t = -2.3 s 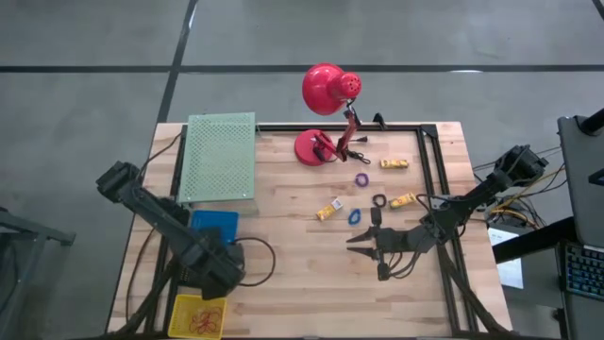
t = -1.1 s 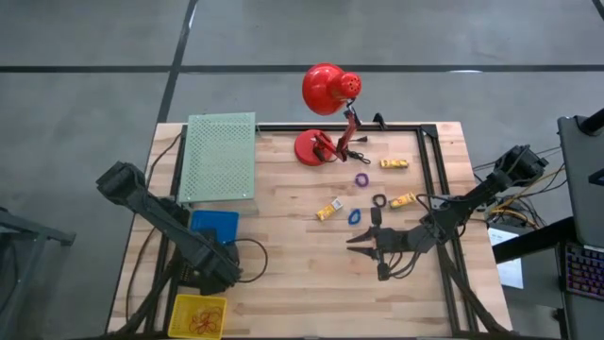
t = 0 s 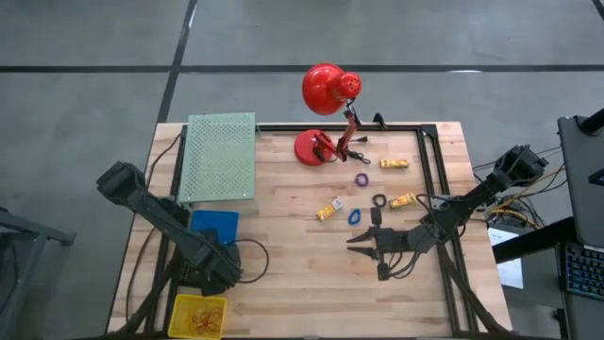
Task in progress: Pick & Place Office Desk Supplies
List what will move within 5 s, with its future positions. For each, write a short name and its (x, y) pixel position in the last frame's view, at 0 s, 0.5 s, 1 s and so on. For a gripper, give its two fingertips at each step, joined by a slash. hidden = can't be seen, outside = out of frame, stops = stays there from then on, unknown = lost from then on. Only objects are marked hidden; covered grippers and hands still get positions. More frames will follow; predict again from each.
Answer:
robot's left gripper: (211, 256)/(213, 276) (223, 256)/(226, 276) (259, 241)/(262, 263) (300, 236)/(303, 258) (314, 227)/(320, 248) (312, 224)/(319, 244) (311, 222)/(318, 241) (314, 212)/(324, 229) (324, 206)/(335, 221) (320, 199)/(331, 214) (319, 204)/(329, 219)

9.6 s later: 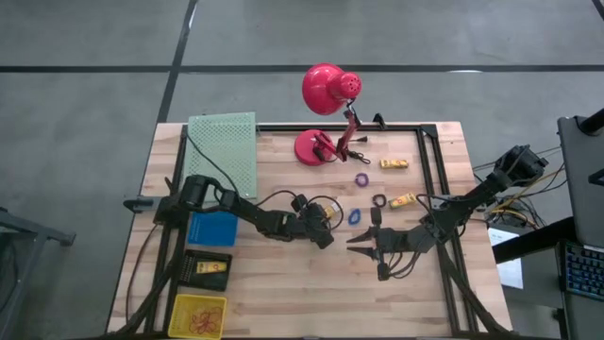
yellow glue tube with white end: (327, 212) (326, 211) (325, 210) (305, 223) (273, 245) (232, 256) (206, 265) (201, 273) (203, 277) stops
robot's left gripper: (324, 210)/(329, 217) (324, 210)/(329, 217) (324, 208)/(329, 215) (303, 218)/(306, 227) (267, 243)/(269, 253) (223, 262)/(226, 271) (195, 266)/(199, 274) (191, 271)/(195, 279) (193, 270)/(199, 282) (194, 268)/(201, 283) (203, 257)/(211, 272)

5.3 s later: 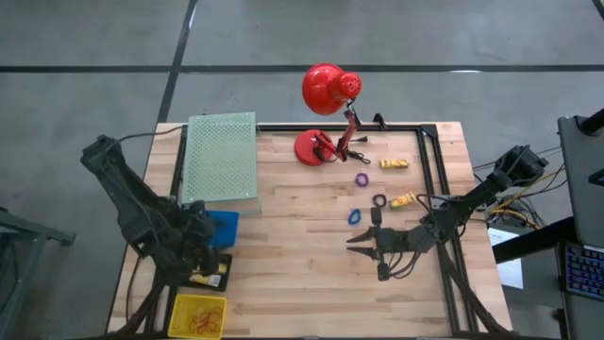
robot's left gripper: (231, 224)/(236, 242) (272, 209)/(270, 228) (276, 194)/(275, 214) (247, 186)/(244, 207) (234, 180)/(231, 201) stops
robot's right gripper: (347, 248)/(346, 243) (347, 248)/(346, 243) (347, 248)/(346, 243) (347, 248)/(346, 243) (346, 247)/(346, 243) (346, 247)/(346, 242) (346, 247)/(346, 242) (345, 239)/(346, 235) (328, 243)/(329, 239) (328, 233)/(334, 226) (357, 215)/(373, 208)

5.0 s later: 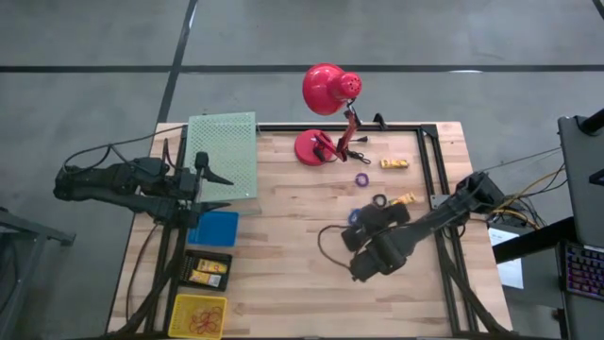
yellow glue stick: (394, 163) (394, 163) (394, 163) hidden (394, 163) (394, 163) (394, 163) (393, 166) (387, 174) (381, 182) hidden
robot's right gripper: (357, 215)/(373, 208) (375, 195)/(389, 190) (383, 181)/(395, 177) (390, 177)/(401, 171) (386, 161)/(398, 160) (383, 158)/(395, 156) (387, 161)/(399, 161) (385, 164)/(396, 164) (376, 174)/(387, 172) (370, 187)/(381, 185) (360, 208)/(371, 204)

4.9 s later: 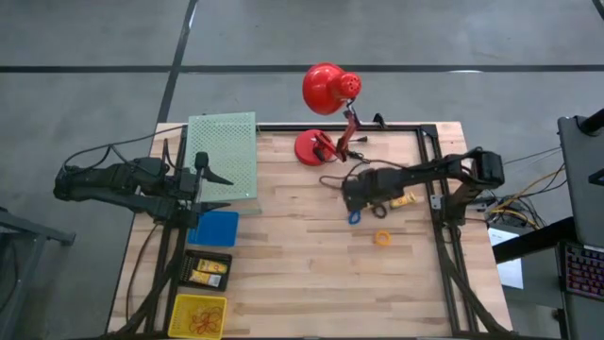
blue hair tie: (355, 216) (328, 243) stops
robot's right gripper: (364, 203)/(375, 200) (328, 225)/(338, 220) (322, 229)/(327, 219) (336, 226)/(334, 213) (350, 228)/(345, 217) (342, 231)/(337, 220) (342, 230)/(338, 219) (343, 230)/(339, 219) (339, 230)/(337, 220) (340, 230)/(338, 222) (340, 228)/(339, 224)

